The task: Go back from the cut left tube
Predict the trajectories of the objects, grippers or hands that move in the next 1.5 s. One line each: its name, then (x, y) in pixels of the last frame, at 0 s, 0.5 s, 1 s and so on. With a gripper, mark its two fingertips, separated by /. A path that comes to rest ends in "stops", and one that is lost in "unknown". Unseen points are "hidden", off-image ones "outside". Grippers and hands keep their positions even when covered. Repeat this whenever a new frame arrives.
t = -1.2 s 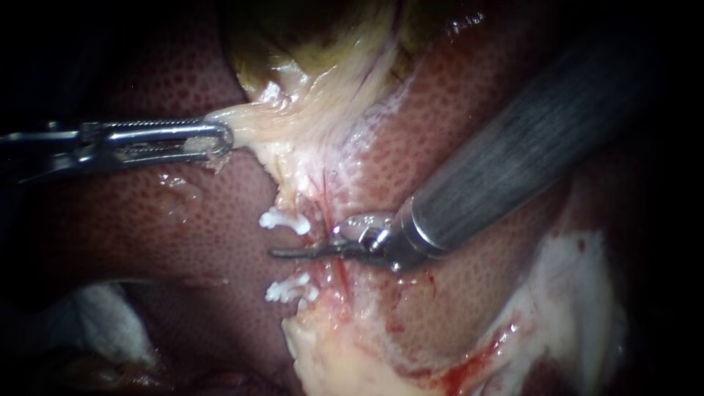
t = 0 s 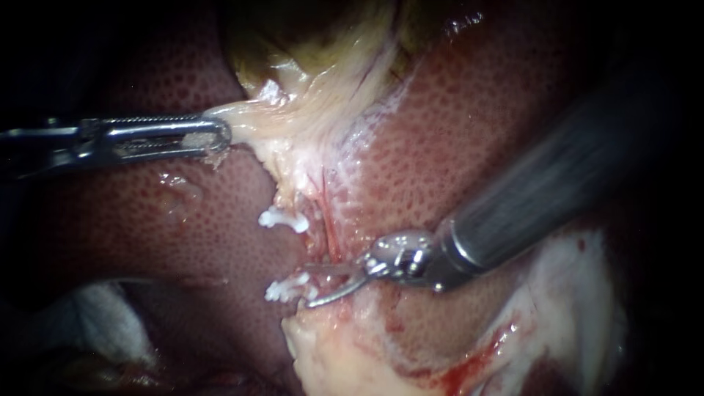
green gallbladder with pale neck: (315, 79) (315, 79) (320, 78) (329, 76)
white surgical clip: (284, 220) (284, 220) (295, 219) (310, 220)
left gripper: (231, 134)/(228, 126) (231, 132)/(228, 125) (243, 143)/(240, 135) (296, 161)/(291, 152)
right gripper: (304, 267)/(307, 305) (393, 217)/(399, 265) (420, 203)/(427, 256) (425, 203)/(432, 257)

